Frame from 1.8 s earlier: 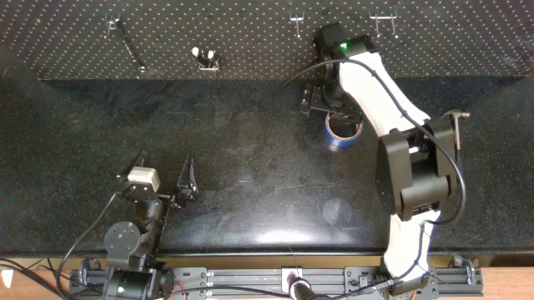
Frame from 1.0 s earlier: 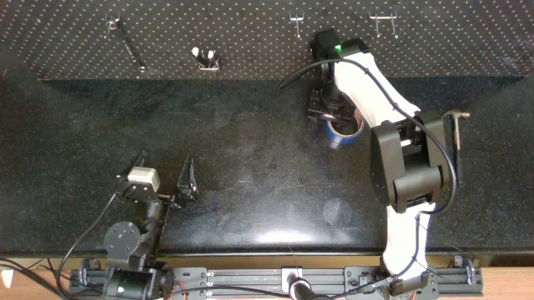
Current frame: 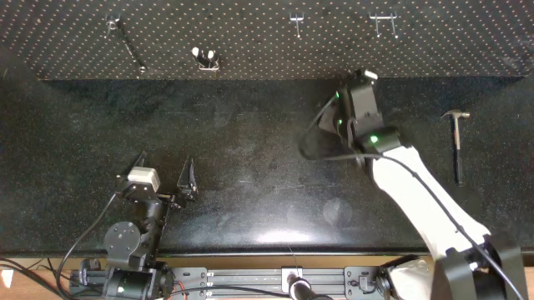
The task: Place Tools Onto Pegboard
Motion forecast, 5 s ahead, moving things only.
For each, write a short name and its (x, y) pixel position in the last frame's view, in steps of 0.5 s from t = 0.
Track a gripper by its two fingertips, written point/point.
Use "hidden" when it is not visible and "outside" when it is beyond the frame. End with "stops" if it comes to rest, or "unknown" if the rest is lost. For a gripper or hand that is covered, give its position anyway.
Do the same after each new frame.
blue tape roll: hidden (350, 71) (332, 73) (331, 76) (307, 81) (304, 63) (301, 50) (305, 43) (304, 38) (303, 34) (303, 30)
robot's right gripper: (328, 103)/(329, 103) (316, 80)/(317, 80) (299, 72)/(301, 72) (299, 72)/(301, 72) (278, 74)/(280, 74) (276, 55)/(277, 55) (274, 37)/(275, 37) (277, 33)/(278, 33) (273, 23)/(275, 24) (273, 20)/(275, 20) (276, 16)/(278, 16)

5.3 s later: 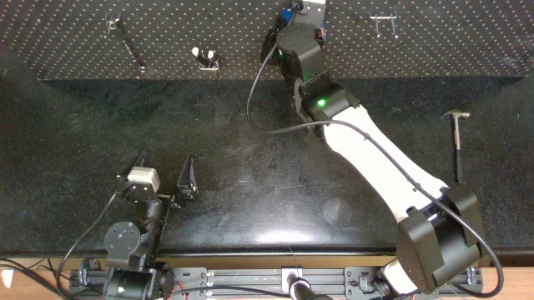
robot's right gripper: (276, 15)/(277, 16) (269, 13)/(283, 16) (267, 20)/(280, 23) (271, 22)/(285, 25) (274, 26)/(287, 29) (274, 27)/(287, 30) (275, 26)/(287, 29) (271, 29)/(282, 31) (272, 31)/(282, 33) (283, 61)/(294, 62) (375, 101)/(385, 105)

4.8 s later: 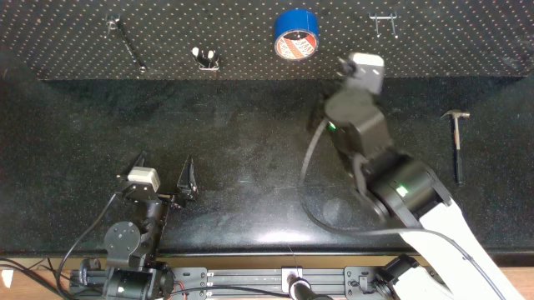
robot's right gripper: (322, 83)/(333, 85) (444, 142)/(452, 150) (428, 158)/(462, 169) (455, 147)/(491, 154) (446, 143)/(479, 146) (444, 147)/(477, 148) (441, 149)/(474, 151) (439, 149)/(472, 150) (435, 147)/(467, 148) (450, 148)/(453, 148) (450, 147)/(451, 147)

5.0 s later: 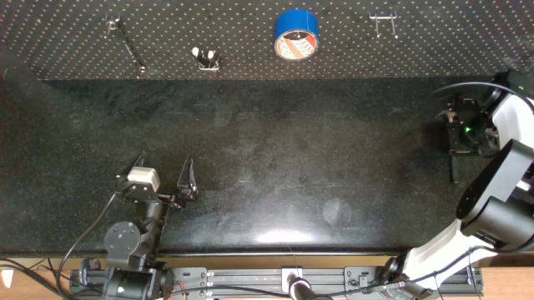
claw hammer with black handle: (452, 142) (442, 125) (432, 110) (416, 109) (394, 82) (387, 64) (385, 51) (383, 43) stops
robot's right gripper: (450, 147)/(451, 147) (444, 129)/(446, 129) (429, 120)/(431, 120) (407, 120)/(409, 120) (383, 93)/(385, 93) (382, 68)/(383, 68) (377, 53)/(378, 53) (371, 54)/(379, 54) (367, 68)/(409, 68) (388, 151)/(430, 156) (378, 156)/(416, 162)

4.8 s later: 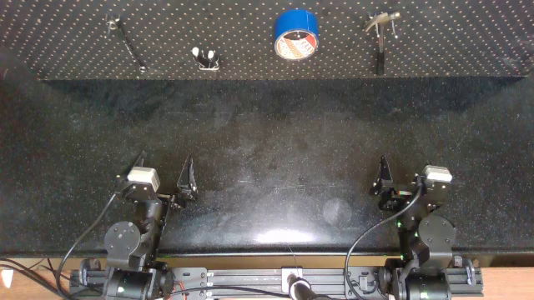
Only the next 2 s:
robot's right gripper: (381, 156)/(421, 161) (367, 157)/(404, 161) stops

